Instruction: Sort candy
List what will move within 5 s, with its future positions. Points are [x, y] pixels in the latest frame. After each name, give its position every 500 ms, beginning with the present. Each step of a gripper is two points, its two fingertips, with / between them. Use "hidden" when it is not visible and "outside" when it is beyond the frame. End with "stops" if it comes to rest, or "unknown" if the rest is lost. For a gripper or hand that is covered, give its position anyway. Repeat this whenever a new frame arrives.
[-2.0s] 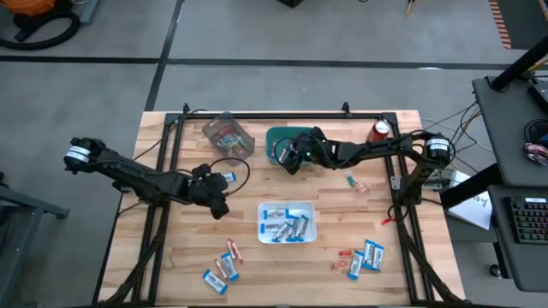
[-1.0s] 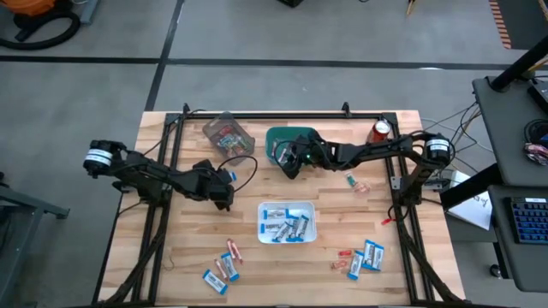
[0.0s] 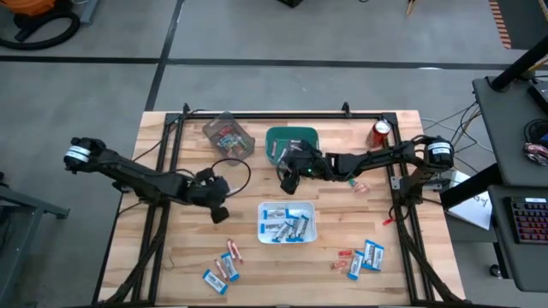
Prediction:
blue and white candy bar: [229, 192] [249, 196] [257, 196] [256, 197] [259, 197] [294, 212] hidden hidden [298, 218] [297, 222] [296, 224]
robot's left gripper: [228, 194]/[228, 195] [248, 198]/[248, 198] [258, 198]/[258, 198] [261, 198]/[261, 199] [260, 195]/[261, 201] [254, 194]/[255, 201] [254, 194]/[255, 200] [253, 194]/[255, 201] [254, 203]/[254, 209] stops
robot's right gripper: [277, 168]/[281, 159] [266, 197]/[265, 186] [266, 199]/[265, 188] [265, 194]/[265, 193] [269, 194]/[269, 193] [294, 207]/[294, 206] [296, 225]/[296, 223] [294, 221]/[294, 213] [302, 229]/[303, 222] [336, 262]/[336, 253] [349, 263]/[349, 254]

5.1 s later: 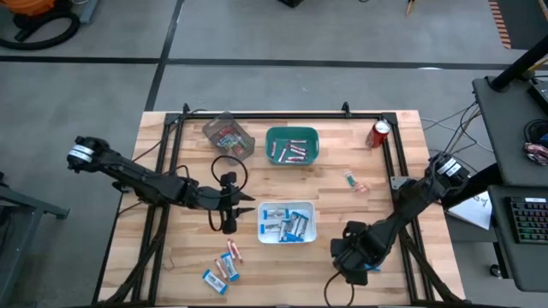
red wrapped candy: hidden hidden hidden hidden [306, 188] [275, 157] [250, 142] [240, 139] [237, 139] [234, 141] [233, 142]
robot's left gripper: [255, 201]/[255, 209] [249, 189]/[249, 197] [247, 185]/[247, 193] [247, 188]/[247, 196] [242, 192]/[242, 200] [230, 198]/[231, 206] [229, 197]/[231, 205] [222, 194]/[224, 202] [220, 189]/[223, 197] [220, 189]/[223, 196] [220, 202]/[221, 210]
robot's right gripper: [350, 262]/[350, 253] [347, 256]/[347, 248] [346, 250]/[346, 249] [336, 235]/[336, 234] [307, 189]/[307, 189] [271, 155]/[271, 154] [251, 140]/[252, 140] [237, 135]/[238, 134] [235, 136]/[236, 136] [235, 138]/[240, 132] [240, 155]/[244, 148]

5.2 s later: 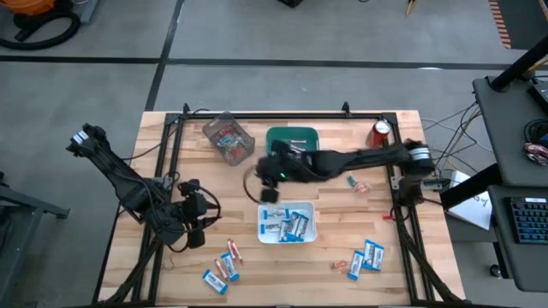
pink candy roll: [237, 252] [237, 252] [237, 252] [237, 252] [237, 252] [237, 252] [237, 252] [240, 245] [242, 221] [247, 212] [253, 209]
robot's left gripper: [220, 208]/[221, 216] [227, 226]/[226, 234] [224, 237]/[222, 250] [230, 241]/[227, 252] [239, 241]/[236, 252] [241, 244]/[237, 255] [240, 245]/[237, 252] [238, 245]/[238, 245] [239, 222]/[239, 222] [246, 206]/[246, 206] [254, 204]/[254, 205]
robot's right gripper: [255, 173]/[257, 166] [299, 210]/[298, 205] [316, 221]/[316, 216] [317, 221]/[317, 216] [316, 221]/[316, 217] [316, 221]/[316, 217] [316, 221]/[316, 216] [314, 221]/[314, 216] [300, 220]/[299, 216] [287, 203]/[287, 198] [269, 204]/[270, 191]

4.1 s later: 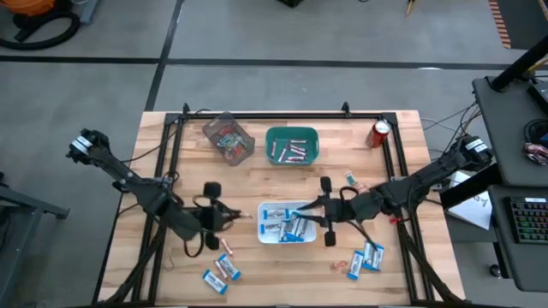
pink candy roll: [242, 215] [248, 211] [255, 208] [259, 205] [259, 204] [259, 204] [261, 203] [263, 188] [272, 162] [285, 152] [288, 150]
robot's left gripper: [240, 214]/[240, 215] [245, 204]/[245, 204] [257, 204]/[257, 205] [261, 205]/[261, 205] [260, 204]/[261, 206] [260, 203]/[261, 204] [262, 203]/[263, 203] [261, 196]/[262, 199] [255, 186]/[258, 191] [259, 193]/[261, 198] [261, 204]/[263, 209]
robot's right gripper: [297, 216]/[297, 211] [283, 203]/[283, 198] [265, 207]/[266, 194] [260, 206]/[260, 198] [260, 203]/[260, 202] [260, 205]/[260, 198] [259, 203]/[259, 198] [259, 196]/[259, 194] [270, 153]/[271, 152] [290, 143]/[294, 138] [291, 160]/[295, 153]

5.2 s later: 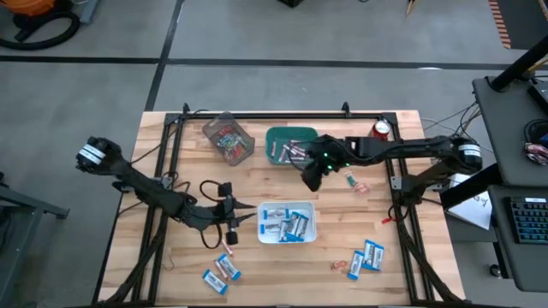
green wrapped candy: [350, 180] [351, 180] [351, 180] hidden hidden hidden [261, 138] [245, 134] [237, 135] [235, 139] [233, 141]
robot's left gripper: [256, 208]/[256, 213] [237, 202]/[238, 206] [230, 184]/[231, 189] [230, 183]/[232, 188] [232, 185]/[233, 190] [231, 183]/[232, 188] [224, 176]/[225, 181] [218, 173]/[219, 177] stops
robot's right gripper: [300, 174]/[304, 168] [338, 183]/[345, 176] [348, 181]/[355, 174] [346, 181]/[349, 178] [345, 174]/[345, 174] [305, 151]/[305, 151] [266, 138]/[266, 138] [244, 134]/[244, 134] [237, 135]/[238, 135] [238, 139]/[240, 137] [237, 143]/[242, 135]

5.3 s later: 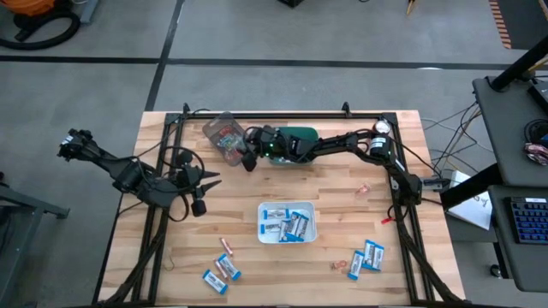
pink candy roll: [226, 246] [226, 246] [226, 246] hidden hidden hidden hidden [242, 207] [253, 204] [266, 202] [271, 203]
robot's left gripper: [220, 175]/[221, 180] [221, 181]/[222, 186] [225, 211]/[224, 216] [226, 224]/[225, 233] [225, 236]/[221, 247] [225, 240]/[223, 245] [224, 240]/[223, 241] [236, 213]/[236, 214] [252, 201]/[252, 202] [266, 201]/[267, 201] [272, 203]/[272, 204]
robot's right gripper: [238, 148]/[243, 140] [236, 148]/[242, 140] [258, 173]/[259, 161] [295, 210]/[293, 196] [299, 216]/[298, 203] [299, 216]/[298, 203] [299, 218]/[297, 206] [275, 215]/[274, 201] [272, 207]/[270, 192] stops

